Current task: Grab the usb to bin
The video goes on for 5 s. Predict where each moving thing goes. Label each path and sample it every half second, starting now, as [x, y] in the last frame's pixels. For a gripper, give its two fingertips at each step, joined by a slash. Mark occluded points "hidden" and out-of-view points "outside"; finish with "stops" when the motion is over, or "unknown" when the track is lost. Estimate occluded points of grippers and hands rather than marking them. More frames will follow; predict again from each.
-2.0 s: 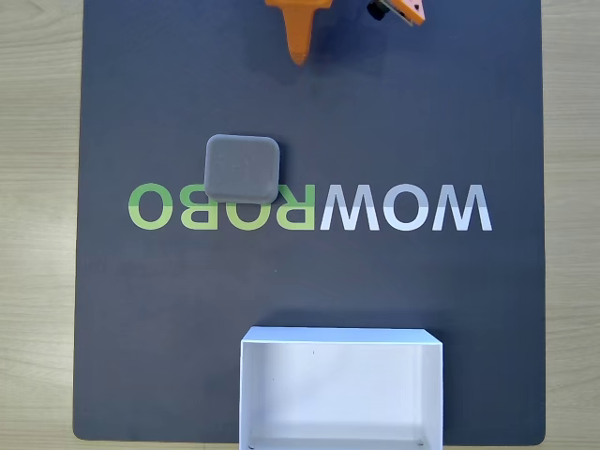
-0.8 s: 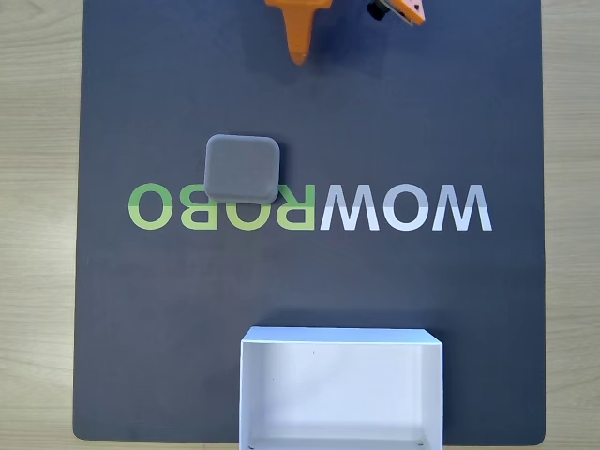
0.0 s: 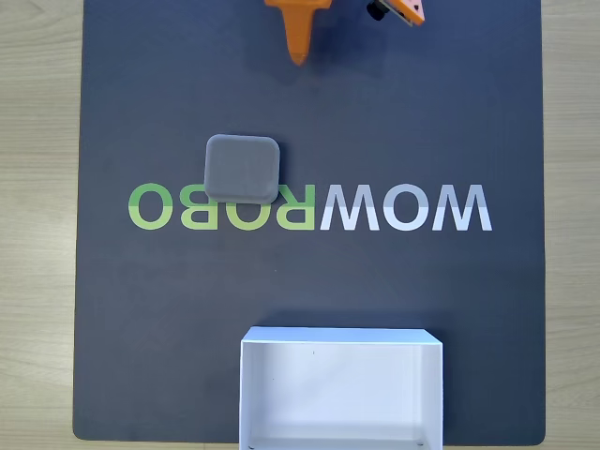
gray rounded square USB case: [242, 169] [242, 169] [242, 169] [242, 169] [242, 169] [242, 169] [242, 169] [242, 169] [217, 160] [277, 213] [298, 360]
gripper: [301, 52]/[301, 53] [295, 83]/[296, 84] [269, 182]/[269, 183] [229, 128]/[229, 130] [218, 108]/[230, 154] [229, 107]/[244, 180] [258, 131]/[279, 197] [257, 130]/[272, 184] [237, 126]/[244, 174] [300, 142]/[343, 193] [313, 327]/[341, 400]

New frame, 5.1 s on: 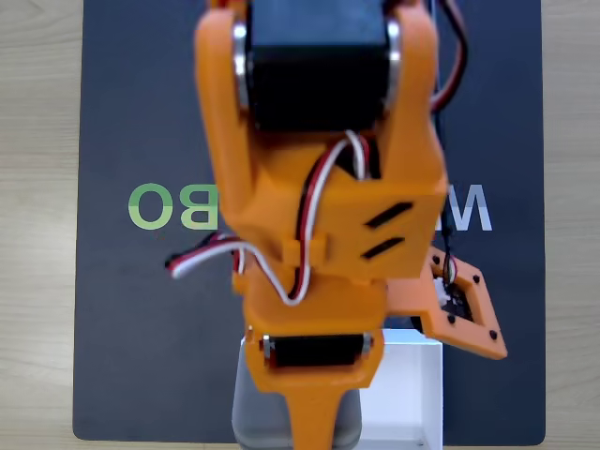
gray rounded square USB case: [297, 401] [305, 409] [317, 404] [339, 397] [352, 401] stops
gripper: [312, 348]/[337, 417] [313, 394]/outside [314, 385]/[341, 441] [336, 360]/[376, 432] [338, 380]/outside [305, 301]/[308, 306] [300, 60]/[302, 62] [303, 55]/[304, 57] stops

